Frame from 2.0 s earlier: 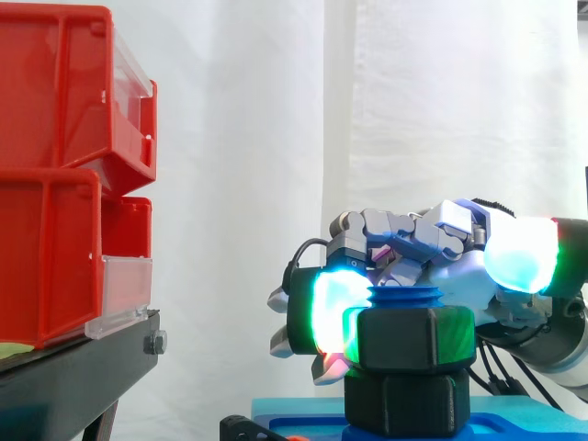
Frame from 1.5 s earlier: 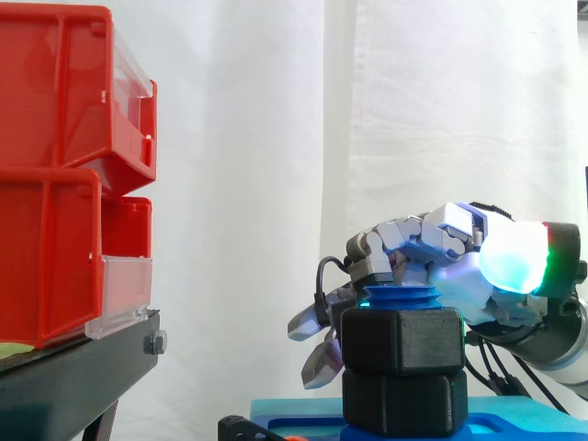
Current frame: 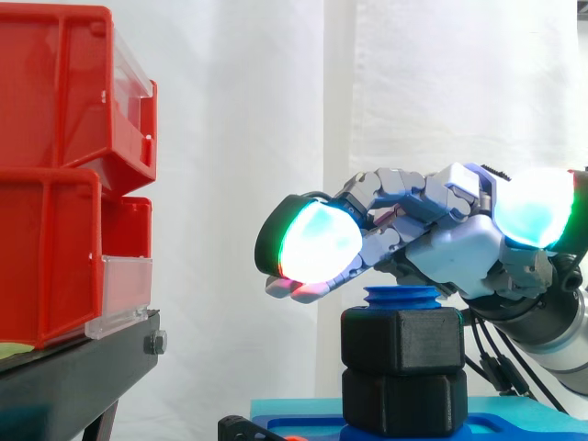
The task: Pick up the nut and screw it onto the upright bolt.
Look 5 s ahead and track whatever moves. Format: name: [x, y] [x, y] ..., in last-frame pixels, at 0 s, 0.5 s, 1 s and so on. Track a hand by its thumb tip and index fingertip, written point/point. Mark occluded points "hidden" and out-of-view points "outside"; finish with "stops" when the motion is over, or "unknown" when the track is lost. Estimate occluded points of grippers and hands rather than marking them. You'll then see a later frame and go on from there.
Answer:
robot hand with glowing fingertips: [512, 208]/[335, 246] [503, 232]/[325, 273] [502, 246]/[332, 292] [501, 258]/[344, 307] [500, 264]/[364, 318] [499, 258]/[365, 316] [500, 222]/[336, 261] [504, 217]/[325, 244] [508, 234]/[326, 266] [510, 250]/[329, 286] [507, 266]/[331, 306]

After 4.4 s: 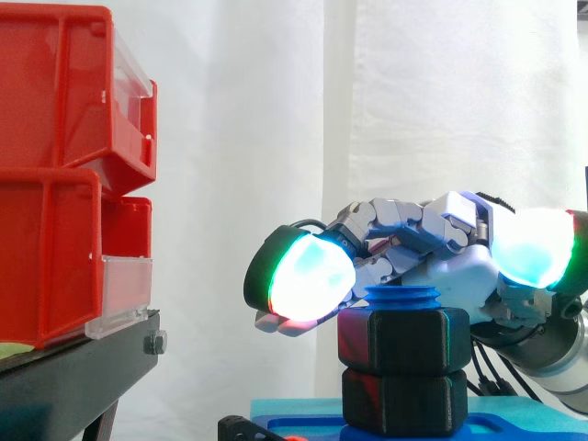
robot hand with glowing fingertips: [511, 246]/[328, 282] [508, 263]/[331, 302] [505, 279]/[334, 322] [502, 296]/[336, 343] [505, 298]/[347, 347] [507, 300]/[357, 351] [507, 298]/[366, 352] [509, 286]/[361, 336] [516, 258]/[336, 298] [508, 209]/[353, 263] [500, 159]/[371, 228]

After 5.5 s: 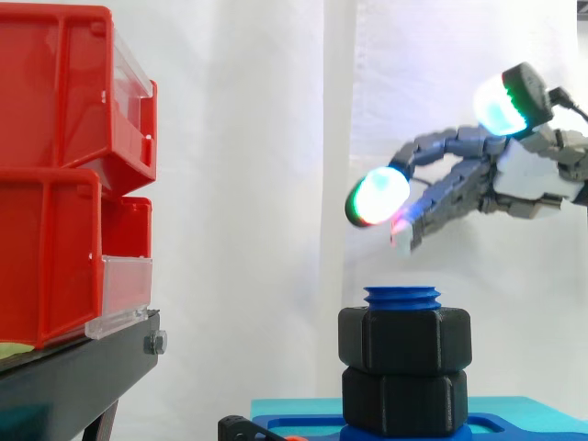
robot hand with glowing fingertips: [492, 109]/[388, 194] [549, 122]/[474, 228] [582, 102]/[540, 184] [586, 93]/[546, 148] [586, 93]/[547, 142] [586, 93]/[550, 143] stops

